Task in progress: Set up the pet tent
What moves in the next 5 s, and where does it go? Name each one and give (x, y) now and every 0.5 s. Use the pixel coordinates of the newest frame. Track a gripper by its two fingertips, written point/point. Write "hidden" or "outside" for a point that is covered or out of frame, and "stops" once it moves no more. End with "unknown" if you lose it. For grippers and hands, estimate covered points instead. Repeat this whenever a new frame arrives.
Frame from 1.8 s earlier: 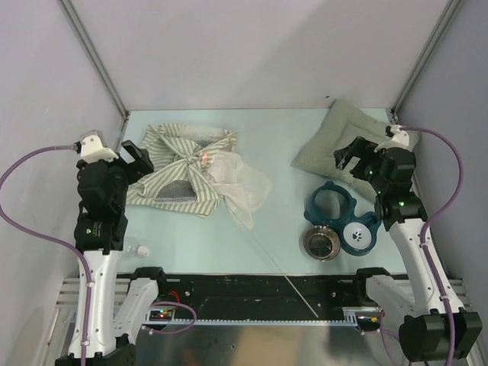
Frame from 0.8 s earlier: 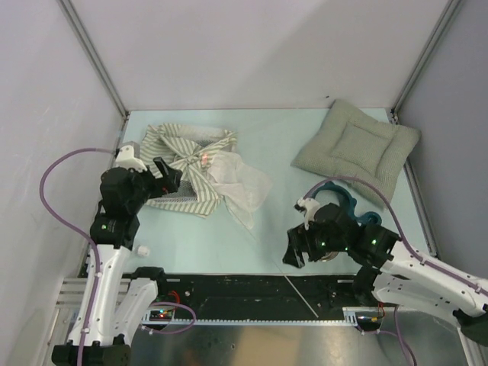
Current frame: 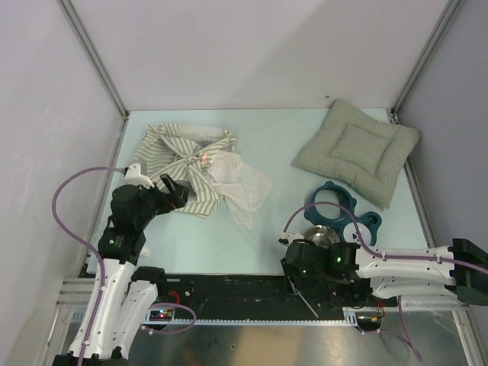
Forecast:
green striped pet tent: (195, 171) (194, 170) (193, 167) (192, 164) (192, 162) (191, 161) stops
thin white tent pole: (252, 235) (251, 235) (248, 222) (245, 208) (242, 201) (240, 197) (238, 194) (237, 192) stops
robot's left gripper: (166, 193)/(189, 187) (178, 199)/(200, 195) (193, 213)/(216, 211) (187, 210)/(211, 209) (191, 199)/(205, 198) (192, 195)/(204, 194) (196, 194)/(208, 193) (194, 194)/(204, 193) stops
robot's right gripper: (287, 291)/(293, 288) (287, 287)/(287, 287) (282, 270)/(282, 270) (275, 249)/(275, 249) (273, 244)/(273, 244) (271, 241)/(271, 241) (270, 237)/(270, 237) (270, 235)/(270, 235) stops

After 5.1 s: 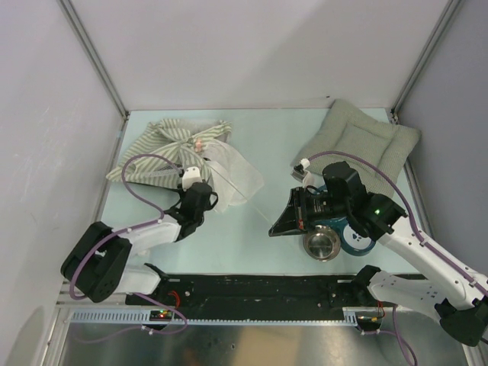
green striped pet tent: (188, 159) (188, 159) (187, 156) (185, 156) (179, 152) (180, 150) (185, 150) (183, 149) (182, 149) (181, 147) (179, 145)
thin white tent pole: (236, 189) (236, 189) (235, 185) (222, 193) (217, 193) (212, 192) (212, 189) (209, 185) (206, 178) (206, 173) (207, 168)
robot's left gripper: (193, 196)/(203, 194) (198, 194)/(200, 193) (205, 188)/(205, 188) (203, 193)/(203, 193) (203, 191)/(203, 191) (214, 197)/(214, 197) stops
robot's right gripper: (270, 233)/(270, 233) (270, 233)/(270, 233) (264, 229)/(264, 229) (249, 236)/(249, 236) (235, 229)/(235, 229) (220, 221)/(220, 221) (208, 209)/(208, 209) (209, 209)/(209, 209) (208, 212)/(208, 212) (203, 196)/(203, 196) (200, 183)/(200, 183)

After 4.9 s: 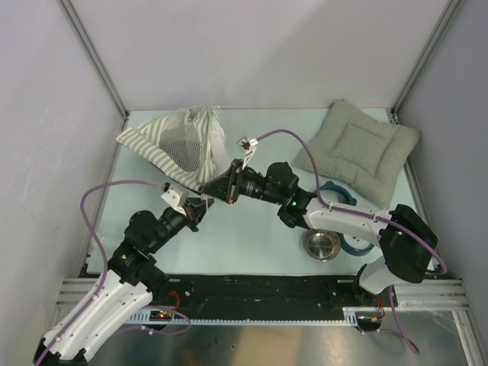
green striped pet tent: (179, 146) (180, 144) (181, 146) (182, 148) (184, 150) (185, 173) (186, 181) (187, 182) (188, 182) (186, 181) (181, 174)
thin white tent pole: (207, 169) (207, 163) (210, 164) (220, 169) (228, 178) (253, 203) (264, 215) (265, 220) (264, 223) (259, 219) (246, 208)
robot's left gripper: (214, 200)/(214, 200) (215, 200)/(215, 200) (216, 202)/(216, 202) (216, 204)/(216, 204) (216, 205)/(216, 205) (221, 207)/(221, 207) (223, 211)/(223, 211) (219, 216)/(219, 216) stops
robot's right gripper: (200, 185)/(200, 185) (198, 180)/(198, 180) (203, 184)/(203, 184) (214, 192)/(214, 192) (219, 202)/(219, 202) (227, 208)/(233, 209) (236, 221)/(251, 222) (279, 244)/(296, 244) (310, 275)/(318, 274) (310, 287)/(312, 287) (287, 270)/(287, 270)

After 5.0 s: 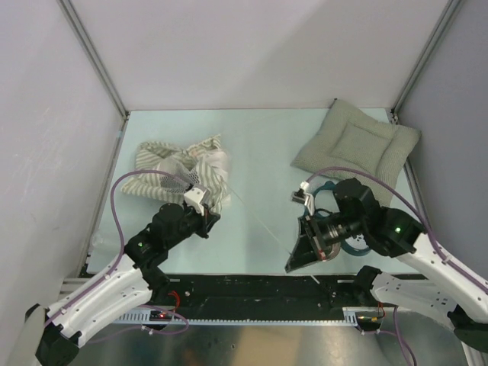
green striped pet tent: (180, 172) (181, 166) (173, 155) (172, 151) (167, 150) (163, 148) stops
thin white tent pole: (245, 207) (223, 194) (213, 174) (211, 168) (208, 162) (203, 154) (200, 149) stops
robot's left gripper: (219, 215)/(219, 215) (215, 203)/(215, 203) (209, 200)/(209, 200) (208, 199)/(208, 199) (206, 195)/(206, 195) (203, 193)/(203, 193) stops
robot's right gripper: (284, 268)/(284, 268) (236, 238)/(236, 238) (207, 227)/(207, 227) (202, 208)/(202, 208) (198, 195)/(198, 195) (194, 179)/(194, 179) (188, 165)/(188, 165) (188, 154)/(188, 154) stops

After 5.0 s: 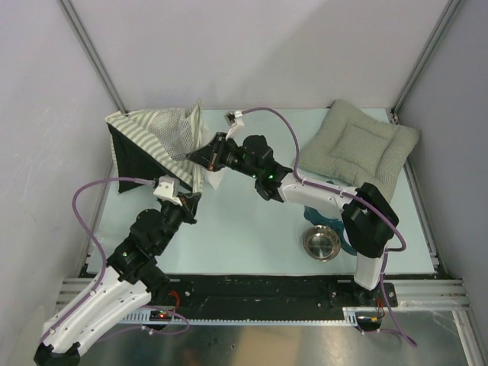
robot's left gripper: (201, 194)/(201, 194) (200, 197)/(200, 197) (200, 199)/(200, 199) (200, 202)/(200, 202) (202, 205)/(202, 205) stops
robot's right gripper: (189, 153)/(189, 153) (190, 157)/(190, 157) (189, 161)/(189, 161) (191, 166)/(191, 166) (187, 172)/(187, 172) (193, 173)/(193, 173) (193, 174)/(193, 174) (196, 171)/(196, 171) (193, 166)/(193, 166) (194, 168)/(194, 168) (188, 171)/(188, 171)

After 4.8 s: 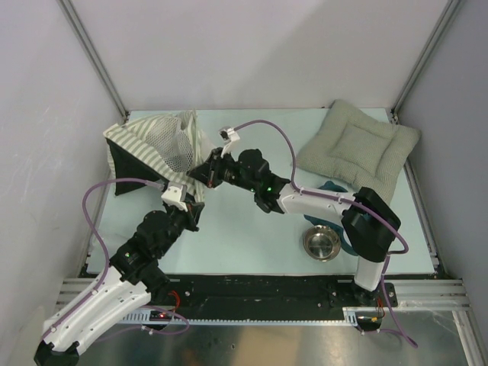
green striped pet tent: (156, 153) (156, 153) (156, 154) (156, 155) (156, 157) (155, 158) (153, 159) (151, 160) (148, 161) (153, 172) (163, 187)
thin white tent pole: (197, 156) (197, 156) (197, 156) (197, 157) (197, 159) (196, 160) (194, 158) (191, 153) (188, 148) (193, 154) (205, 167)
robot's left gripper: (204, 204)/(204, 204) (204, 204)/(204, 204) (204, 206)/(204, 206) (205, 209)/(205, 209) (206, 209)/(206, 209) (207, 211)/(207, 211) (209, 212)/(209, 212) (208, 212)/(209, 212) (205, 213)/(224, 224) (174, 189)/(199, 198) (140, 171)/(171, 164)
robot's right gripper: (189, 170)/(189, 170) (190, 171)/(190, 171) (188, 179)/(188, 179) (191, 182)/(191, 182) (188, 179)/(192, 176) (191, 181)/(191, 181) (190, 180)/(190, 180) (188, 182)/(188, 182) (196, 182)/(196, 182) (207, 193)/(207, 193) (225, 209)/(225, 209)

